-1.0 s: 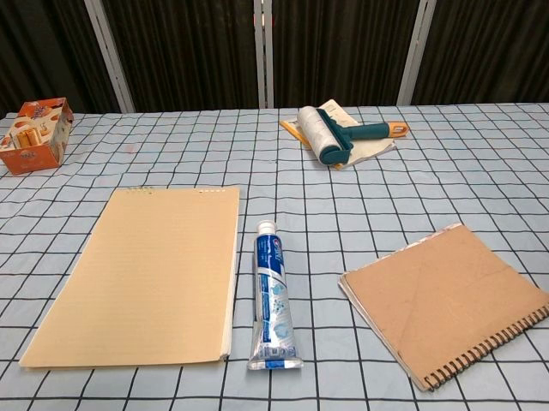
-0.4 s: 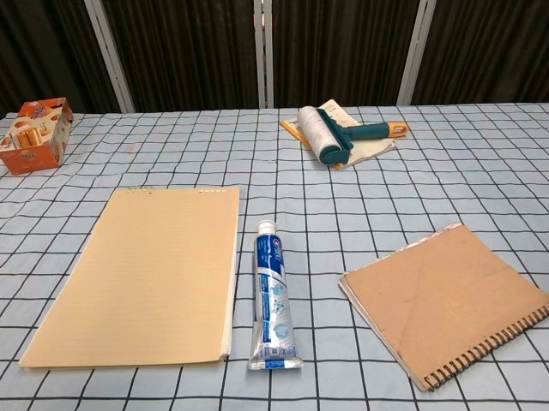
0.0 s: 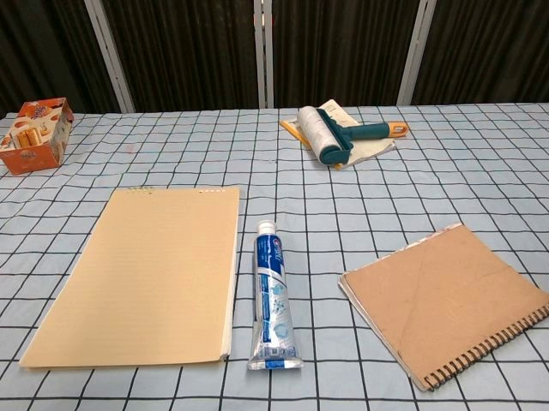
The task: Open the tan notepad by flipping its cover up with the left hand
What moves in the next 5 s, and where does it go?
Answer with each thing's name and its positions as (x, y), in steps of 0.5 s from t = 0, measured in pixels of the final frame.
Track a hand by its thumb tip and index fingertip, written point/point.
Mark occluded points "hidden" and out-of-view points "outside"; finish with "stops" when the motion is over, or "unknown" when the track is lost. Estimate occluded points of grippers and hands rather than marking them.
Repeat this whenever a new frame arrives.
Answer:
tan notepad with lined pages: (148, 278) (148, 278) (148, 278) (148, 278) (148, 278) (148, 278) (152, 276) (165, 266) (174, 259) (181, 252) (181, 252)
left robot hand: outside (0, 338)/(23, 229) (0, 359)/(65, 247) (9, 361)/(79, 248) (10, 365)/(84, 253) (17, 369)/(90, 257) (34, 366)/(106, 259) (53, 343)/(116, 253) (69, 338)/(132, 255) (85, 303)/(139, 247) (88, 296)/(143, 240)

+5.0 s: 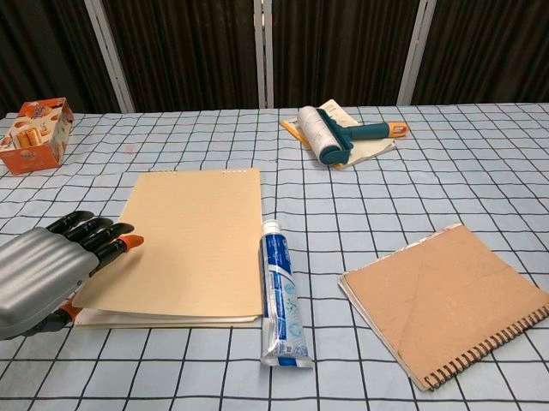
tan notepad with lined pages: (181, 252) (180, 252) (169, 257) (136, 281) (110, 306) (96, 316) (94, 307) (93, 280) (98, 243) (99, 227) (98, 229)
left robot hand: (88, 296)/(143, 240) (97, 282)/(130, 256) (78, 271)/(106, 256) (18, 285)/(52, 268) (4, 311)/(14, 291) (0, 301)/(0, 284) (7, 234)/(4, 224) (37, 159)/(24, 160) (48, 104)/(37, 101) (52, 77)/(41, 75) (45, 76)/(38, 72)

